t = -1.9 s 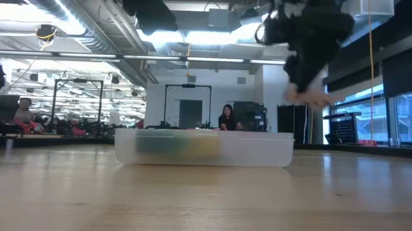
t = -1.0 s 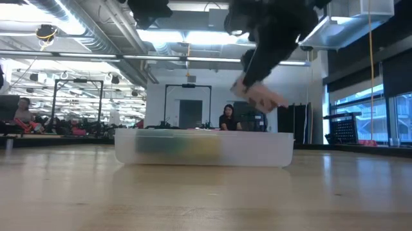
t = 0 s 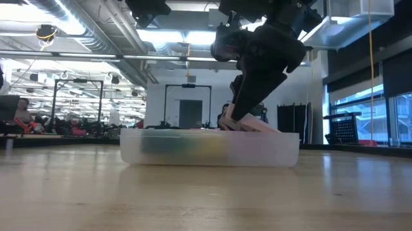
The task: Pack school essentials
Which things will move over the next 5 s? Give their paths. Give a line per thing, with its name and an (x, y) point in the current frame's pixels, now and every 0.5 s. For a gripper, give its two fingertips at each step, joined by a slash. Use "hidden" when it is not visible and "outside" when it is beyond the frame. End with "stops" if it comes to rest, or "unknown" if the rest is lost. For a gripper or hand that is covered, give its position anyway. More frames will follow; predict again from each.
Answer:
pink rectangular packet: (252, 126) (248, 123) (248, 123) (251, 125) (246, 137) (243, 145) (243, 146) (240, 151) (238, 154) stops
robot's left gripper: (168, 12)/(164, 3) (167, 12)/(162, 3) (167, 12)/(162, 3) (167, 11)/(162, 3) (167, 11)/(162, 3) (167, 12)/(162, 3) (167, 11)/(162, 3) (167, 11)/(163, 2) (170, 24)/(168, 17) (154, 65)/(156, 61) (149, 111)/(151, 110)
robot's right gripper: (234, 120)/(229, 126) (229, 117)/(225, 123) (229, 116)/(225, 123) (232, 118)/(228, 125) (228, 114)/(224, 125) (229, 112)/(221, 123) (227, 109)/(224, 124) (223, 77)/(227, 91) (230, 82)/(235, 92) (241, 93)/(241, 93) (262, 122)/(262, 122)

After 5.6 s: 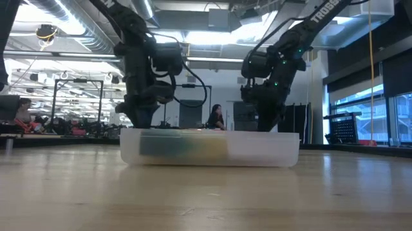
pink rectangular packet: (238, 155) (238, 155) (238, 155) (238, 155) (235, 155) (230, 157) (229, 157) (228, 157) (225, 158) (221, 159) (215, 160)
translucent pencil box with pink lid: (210, 148) (210, 148) (210, 148) (210, 148) (206, 148) (199, 149) (196, 149) (195, 149) (192, 150) (188, 150) (181, 151)
robot's left gripper: (146, 138)/(146, 138) (154, 138)/(154, 138) (154, 137)/(154, 137) (155, 136)/(155, 136) (155, 136)/(155, 136) (162, 122)/(162, 122) (151, 125)/(151, 125) (153, 140)/(153, 140) (157, 134)/(157, 134) (159, 133)/(159, 133) (152, 135)/(152, 135)
robot's right gripper: (258, 139)/(258, 139) (254, 151)/(254, 151) (243, 139)/(243, 139) (256, 146)/(256, 146) (248, 143)/(248, 143) (247, 141)/(247, 141) (254, 144)/(254, 144) (254, 149)/(254, 149) (245, 142)/(245, 142) (248, 148)/(248, 148) (246, 148)/(246, 148)

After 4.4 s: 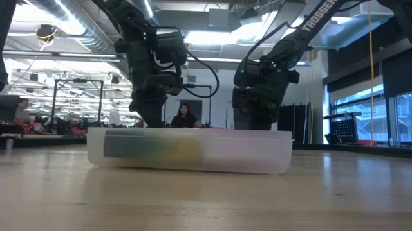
pink rectangular packet: (222, 158) (216, 160) (211, 161) (207, 162) (207, 162) (207, 162) (209, 162) (219, 162) stops
translucent pencil box with pink lid: (190, 150) (182, 151) (176, 151) (171, 151) (171, 151) (171, 151) (172, 152) (181, 152) stops
robot's left gripper: (159, 133)/(159, 133) (153, 135)/(153, 135) (142, 136)/(142, 136) (126, 99)/(126, 99) (112, 99)/(116, 94) (107, 117)/(113, 113) (109, 135)/(115, 132) (114, 135)/(119, 132) (113, 131)/(119, 128) (119, 133)/(124, 130) (119, 134)/(125, 132)

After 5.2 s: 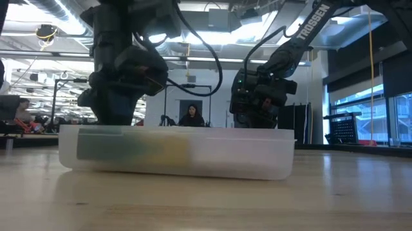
pink rectangular packet: (216, 162) (214, 162) (192, 164) hidden hidden hidden hidden hidden hidden hidden hidden
translucent pencil box with pink lid: (178, 152) (174, 151) (153, 153) (149, 144) (146, 135) (143, 134) (142, 133) (141, 134) (138, 136) (135, 135) (129, 129)
robot's left gripper: (118, 143)/(124, 140) (118, 150)/(124, 148) (120, 150)/(126, 148) (121, 149)/(127, 148) (122, 149)/(128, 148) (118, 150)/(123, 148) (117, 150)/(123, 148) (115, 147)/(121, 145) (106, 139)/(112, 137) (109, 117)/(115, 113) (104, 83)/(111, 79)
robot's right gripper: (245, 149)/(245, 149) (242, 151)/(242, 152) (239, 143)/(239, 144) (237, 129)/(236, 129) (217, 99)/(217, 100) (216, 104)/(215, 105) (215, 105)/(215, 105) (215, 106)/(214, 107) (214, 106)/(214, 107) (214, 106)/(214, 107) (205, 93)/(205, 94)

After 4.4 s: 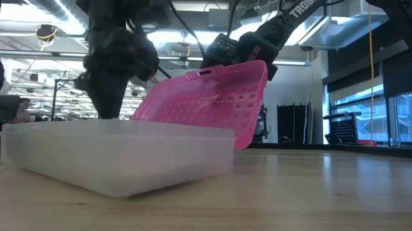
translucent pencil box with pink lid: (136, 137) (131, 131) (125, 124) (116, 124) (103, 134) (103, 134) (104, 135) (113, 136) (133, 137) (151, 138) (169, 138)
robot's left gripper: (109, 125)/(115, 122) (106, 89)/(112, 84) (98, 76)/(104, 72) (98, 75)/(104, 72) (94, 73)/(99, 70) (85, 49)/(84, 38) (57, 89)/(48, 79) (44, 122)/(32, 116) (97, 127)/(98, 125) (140, 120)/(145, 119) (106, 99)/(109, 99)
robot's right gripper: (214, 106)/(214, 107) (210, 99)/(209, 100) (190, 74)/(190, 74) (177, 53)/(177, 54) (150, 60)/(149, 61) (173, 41)/(173, 42) (187, 39)/(186, 40) (187, 40)/(187, 41) (199, 47)/(198, 47) (199, 52)/(198, 52) (189, 82)/(188, 82)

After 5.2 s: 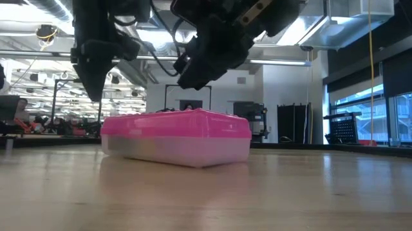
pink rectangular packet: (194, 154) (197, 153) (201, 152) (208, 150) (212, 150) stops
translucent pencil box with pink lid: (176, 138) (175, 138) (176, 138) (182, 138) (186, 137) stops
robot's left gripper: (96, 100)/(99, 101) (98, 124)/(101, 125) (104, 137)/(105, 138) (114, 134)/(115, 133) (114, 123)/(115, 122) (98, 72)/(97, 71) (91, 31)/(91, 31) (76, 15)/(76, 15) (89, 31)/(89, 31) (102, 39)/(102, 39) (105, 70)/(105, 70)
robot's right gripper: (181, 84)/(181, 85) (196, 112)/(195, 113) (217, 130)/(217, 131) (220, 137)/(220, 138) (229, 119)/(229, 120) (238, 39)/(238, 39) (277, 10)/(277, 10) outside outside (338, 5)/(338, 5) (323, 47)/(323, 47)

